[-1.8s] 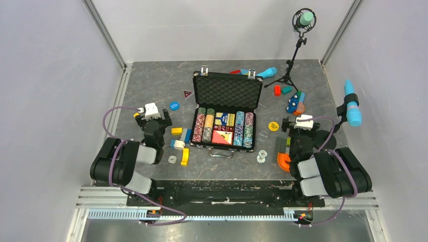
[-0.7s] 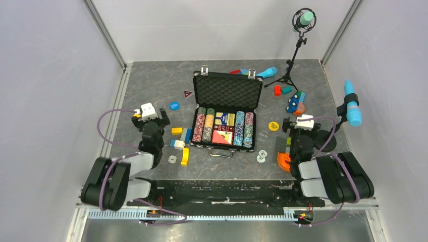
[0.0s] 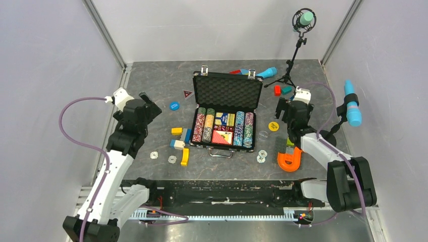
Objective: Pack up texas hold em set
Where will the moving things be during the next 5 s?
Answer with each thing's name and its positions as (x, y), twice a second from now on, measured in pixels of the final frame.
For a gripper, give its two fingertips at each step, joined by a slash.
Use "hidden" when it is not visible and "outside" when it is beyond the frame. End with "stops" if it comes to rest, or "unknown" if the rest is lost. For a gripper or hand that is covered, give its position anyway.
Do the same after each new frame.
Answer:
robot's left gripper: (137, 117)/(153, 104) (137, 129)/(158, 121) (143, 131)/(163, 126) (147, 130)/(167, 125) (148, 128)/(167, 124) (144, 128)/(164, 122) (144, 129)/(164, 123) (135, 121)/(157, 116) (142, 130)/(162, 125) (144, 128)/(163, 124) (146, 129)/(166, 124)
robot's right gripper: (280, 109)/(300, 113) (270, 122)/(288, 123) (264, 128)/(278, 128) (260, 134)/(273, 133) (259, 136)/(271, 135) (258, 135)/(270, 134) (259, 134)/(268, 133) (261, 134)/(270, 133) (265, 132)/(274, 131) (260, 128)/(270, 126) (237, 125)/(246, 122)

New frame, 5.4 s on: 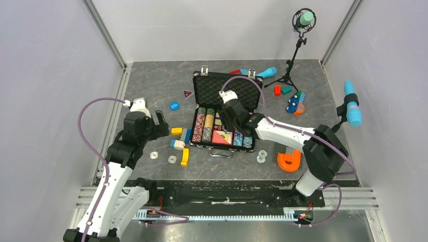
robot's right gripper: (224, 123)/(233, 120) (217, 119)/(226, 115) (214, 117)/(227, 112) (232, 117)/(246, 113) (263, 116)/(279, 116) (270, 123)/(285, 124) (268, 124)/(282, 125) (269, 125)/(280, 125) (271, 124)/(280, 125) (272, 118)/(281, 118) (259, 120)/(268, 119)

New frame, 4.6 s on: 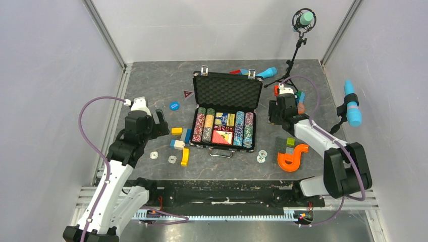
yellow round blind button: (275, 120) hidden hidden hidden (228, 121) stops
robot's left gripper: (147, 128)/(166, 124) (147, 128)/(167, 124) (147, 128)/(167, 124) (147, 128)/(167, 124) (147, 128)/(167, 124) (148, 128)/(167, 124) (149, 129)/(169, 125) (157, 116)/(175, 109) (166, 108)/(182, 102) stops
robot's right gripper: (270, 117)/(279, 118) (253, 119)/(262, 118) (233, 118)/(242, 115) (224, 118)/(233, 114) (225, 118)/(237, 113) (253, 128)/(266, 125) (258, 136)/(271, 134) (258, 139)/(271, 136) (259, 141)/(272, 139) stops

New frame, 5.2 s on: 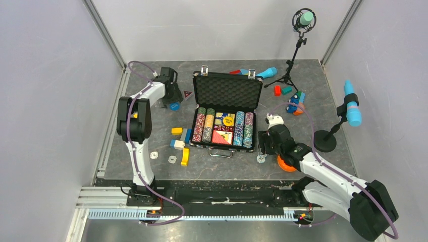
blue round blind button: (175, 106) (175, 106) (175, 107) (177, 112) (198, 120) (217, 122) (221, 119) stops
robot's left gripper: (167, 107)/(180, 102) (169, 107)/(180, 104) (170, 108)/(178, 105) (165, 108)/(174, 105) (193, 120)/(203, 119) (215, 117)/(225, 117) (216, 117)/(226, 118) (209, 114)/(223, 115) (184, 116)/(198, 114) (152, 130)/(165, 123) (153, 129)/(166, 121)

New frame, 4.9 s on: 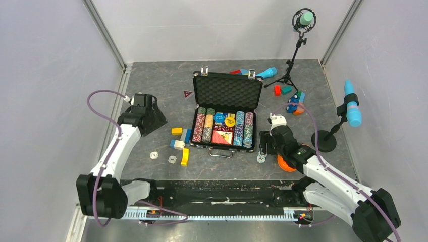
robot's left gripper: (151, 131)/(164, 122) (164, 110)/(177, 103) (177, 95)/(191, 89) (180, 95)/(195, 90) (181, 97)/(196, 92) (180, 98)/(195, 94) (181, 98)/(193, 94) (180, 98)/(192, 94) (173, 97)/(185, 94) (171, 99)/(185, 94) (175, 99)/(189, 93)

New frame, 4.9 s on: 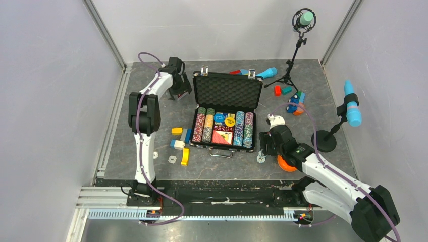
red and black triangular marker: (179, 94) (179, 94) (179, 94) (179, 94) (179, 94) (179, 94) (176, 95) (169, 97) hidden hidden hidden
robot's left gripper: (175, 99)/(189, 93) (173, 97)/(188, 92) (174, 98)/(189, 93) (173, 97)/(187, 92) (174, 97)/(187, 92) (175, 97)/(186, 93) (173, 98)/(184, 94) (166, 96)/(177, 91) (164, 115)/(176, 109) (197, 129)/(211, 128) (215, 132)/(229, 132)

